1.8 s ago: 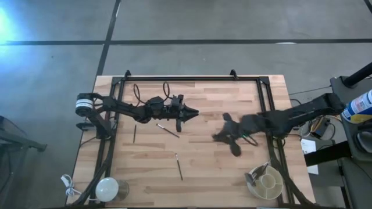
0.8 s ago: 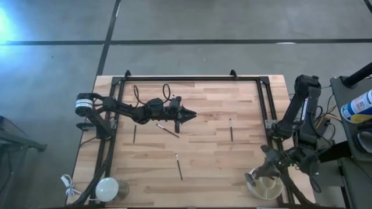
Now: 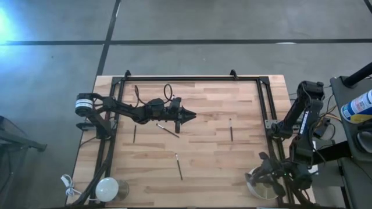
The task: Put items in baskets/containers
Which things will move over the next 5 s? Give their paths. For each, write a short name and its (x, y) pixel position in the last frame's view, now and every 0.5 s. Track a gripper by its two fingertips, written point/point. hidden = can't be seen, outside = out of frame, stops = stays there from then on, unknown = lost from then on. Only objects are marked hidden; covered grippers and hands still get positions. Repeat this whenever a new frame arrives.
thin black and silver makeup brush: (168, 131) (168, 131) (168, 131) (168, 131) (168, 131) (168, 131) (169, 130) (171, 128) (174, 126) (178, 125) (181, 124)
robot's left gripper: (196, 114)/(196, 116) (196, 114)/(196, 116) (189, 112)/(189, 112) (184, 111)/(184, 111) (184, 113)/(184, 113) (173, 125)/(173, 126) (158, 125)/(158, 128) (157, 123)/(157, 127) (157, 126)/(157, 126) (166, 122)/(166, 122) (171, 121)/(171, 121)
robot's right gripper: (254, 181)/(253, 179) (257, 181)/(255, 176) (237, 155)/(237, 154) (229, 127)/(229, 127) (219, 121)/(222, 119) (212, 121)/(215, 117) (210, 120)/(212, 116) (209, 120)/(211, 116) (209, 121)/(211, 116) (195, 128)/(196, 123) (186, 130)/(188, 123)

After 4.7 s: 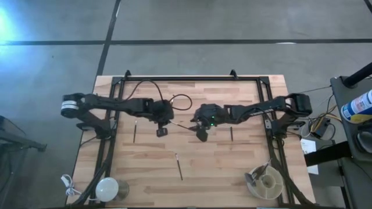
thin black and silver makeup brush: (180, 125) (181, 123) (182, 122) (195, 125) hidden (204, 122) (199, 121) (195, 122) (195, 125) hidden hidden
robot's left gripper: (169, 122)/(169, 122) (171, 121)/(171, 121) (171, 120)/(171, 121) (176, 116)/(176, 119) stops
robot's right gripper: (190, 128)/(191, 122) (187, 130)/(188, 125) (190, 127)/(190, 127) (195, 125)/(195, 125) (206, 132)/(205, 129) (209, 136)/(205, 132) (205, 134)/(201, 131) (204, 132)/(200, 129) (205, 135)/(200, 133) (195, 140)/(191, 137) (197, 139)/(194, 137)

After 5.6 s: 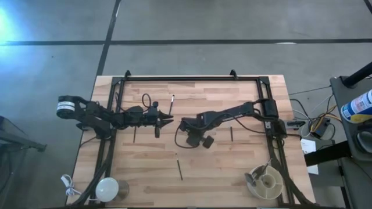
thin black and silver makeup brush: hidden hidden hidden (185, 116) (184, 116) (184, 116) (184, 116) (185, 116) (210, 132) (229, 150) (249, 168)
robot's left gripper: (174, 118)/(174, 120) (174, 114)/(174, 117) (176, 114)/(177, 116) (185, 113)/(185, 116) (190, 117)/(190, 118) (187, 118)/(187, 119) (188, 119)/(188, 119) (188, 119)/(188, 120) stops
robot's right gripper: (193, 140)/(193, 140) (187, 139)/(187, 139) (182, 118)/(182, 118) (183, 110)/(183, 110) (183, 108)/(183, 108) (189, 109)/(190, 105) (183, 113)/(184, 107) (183, 110)/(183, 110) (205, 129)/(205, 129) (245, 152)/(244, 152) (265, 172)/(265, 172)

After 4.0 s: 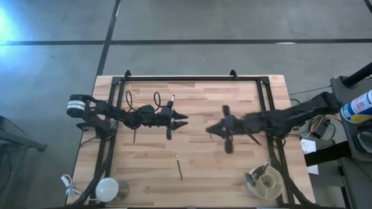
thin black and silver makeup brush: (210, 132) (229, 150) (249, 168) (258, 175) stops
robot's left gripper: (188, 117)/(188, 122) (188, 118)/(188, 122) (188, 118)/(188, 122) (188, 118)/(188, 122) (188, 118)/(188, 122) (183, 106)/(183, 106) (174, 101)/(174, 101) (172, 96)/(174, 98) (172, 95)/(175, 97) (174, 96)/(174, 96) (181, 91)/(181, 91)
robot's right gripper: (205, 129)/(205, 129) (245, 152)/(244, 152) (265, 172)/(265, 172) (261, 175)/(261, 174) (262, 177)/(261, 173) (248, 154)/(248, 152) (230, 140)/(230, 140) (215, 122)/(215, 122) (209, 123)/(209, 123) stops

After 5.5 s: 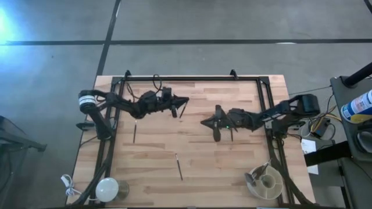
thin black and silver makeup brush: (184, 108) (188, 113) (189, 112) (198, 118) (209, 126) (230, 142) (251, 158) (263, 170) (273, 181) (274, 178) (271, 176)
robot's left gripper: (188, 98)/(188, 98) (191, 105)/(191, 105) (191, 105)/(191, 105) (191, 107)/(191, 107) (188, 105)/(188, 107) stops
robot's right gripper: (201, 123)/(201, 123) (193, 112)/(193, 108) (187, 109)/(188, 106) (189, 112)/(189, 112) (207, 124)/(207, 124) (233, 150)/(232, 150) (251, 162)/(251, 162) (263, 166)/(262, 165) (278, 179)/(277, 179) (278, 176)/(277, 176) (274, 175)/(274, 174)

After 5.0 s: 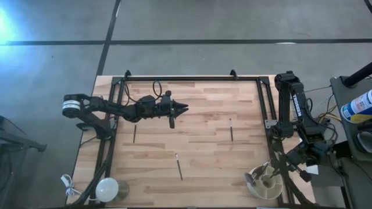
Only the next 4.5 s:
thin black and silver makeup brush: (271, 176) (267, 176) (267, 176) (265, 175) (262, 173) stops
robot's left gripper: (188, 106)/(188, 108) (188, 106)/(188, 108) (188, 106)/(188, 108) (188, 106)/(188, 108) (188, 105)/(188, 108) (187, 105)/(188, 107) (185, 109)/(185, 110) (181, 110)/(181, 110) stops
robot's right gripper: (274, 175)/(274, 174) (272, 175)/(272, 175) (272, 175)/(271, 175) (273, 177)/(270, 173) (275, 178)/(270, 173) (252, 158)/(252, 158) (227, 133)/(227, 133) (211, 114)/(211, 114) (227, 116)/(228, 116) (230, 117)/(234, 116)

